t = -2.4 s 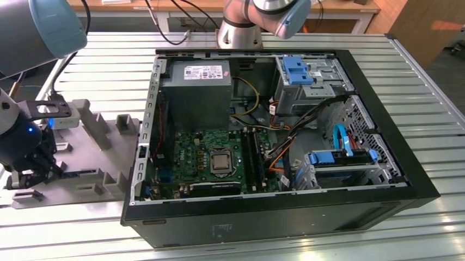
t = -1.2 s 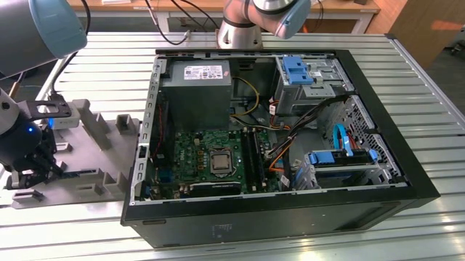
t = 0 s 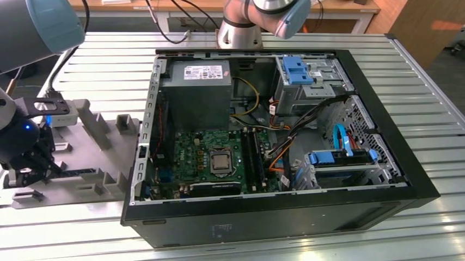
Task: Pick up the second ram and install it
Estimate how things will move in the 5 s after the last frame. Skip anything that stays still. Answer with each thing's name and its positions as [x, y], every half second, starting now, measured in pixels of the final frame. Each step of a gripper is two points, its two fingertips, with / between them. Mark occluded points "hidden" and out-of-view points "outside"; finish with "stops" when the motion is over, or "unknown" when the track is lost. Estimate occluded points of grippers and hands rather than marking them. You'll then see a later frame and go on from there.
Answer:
RAM stick: [61, 175] [60, 174] [60, 173] [59, 173] [58, 172] [56, 170] [53, 168] [50, 165] [43, 159] [38, 154] [33, 149]
gripper: [58, 176]/[57, 177] [58, 176]/[57, 177] [58, 176]/[57, 177] [58, 176]/[57, 177] [56, 175]/[56, 176] [53, 173]/[53, 174] [50, 170]/[49, 171] [45, 167]/[45, 168] [40, 162]/[39, 163] [33, 157]/[33, 158] [28, 152]/[28, 153]

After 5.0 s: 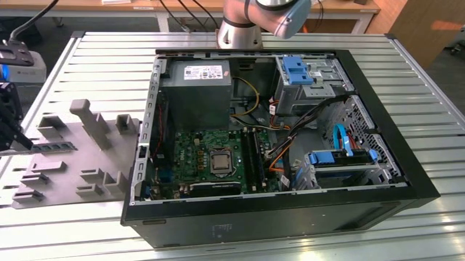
RAM stick: [33, 149] [27, 143] [21, 138] [16, 133] [11, 127] [6, 120] [2, 114] [0, 110] [0, 107] stops
gripper: [28, 152]/[28, 153] [23, 147]/[22, 148] [17, 141]/[17, 142] [12, 135]/[11, 136] [7, 130]/[7, 131] [2, 124]/[2, 125] outside outside outside outside outside

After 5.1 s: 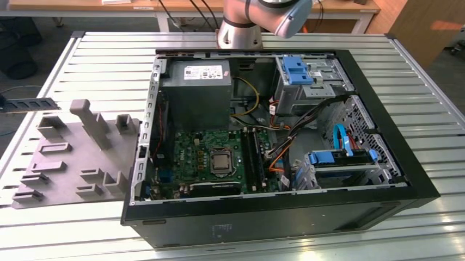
RAM stick: [3, 106] [13, 106] [25, 106] [38, 105] [51, 105] [61, 105] [69, 104] [80, 104] [90, 104] [100, 104] [108, 104]
gripper: outside [10, 108]/[10, 109] [22, 108]/[22, 109] [35, 107]/[34, 108] [47, 107]/[46, 108] [57, 107]/[57, 108] [67, 106]/[67, 107] [76, 106]/[76, 107] [86, 106]/[86, 107] [96, 106]/[96, 107] [105, 106]/[105, 107]

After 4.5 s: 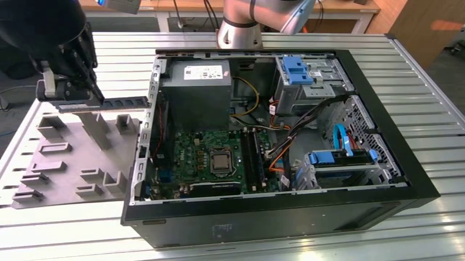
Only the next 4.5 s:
RAM stick: [100, 104] [108, 104] [117, 104] [126, 104] [135, 104] [143, 104] [151, 104] [160, 104] [171, 104] [179, 104]
gripper: [96, 106]/[96, 107] [105, 106]/[105, 107] [114, 106]/[114, 107] [124, 105]/[124, 106] [133, 105]/[133, 106] [141, 105]/[141, 106] [149, 105]/[149, 106] [158, 105]/[158, 106] [168, 105]/[167, 106] [177, 104]/[177, 105]

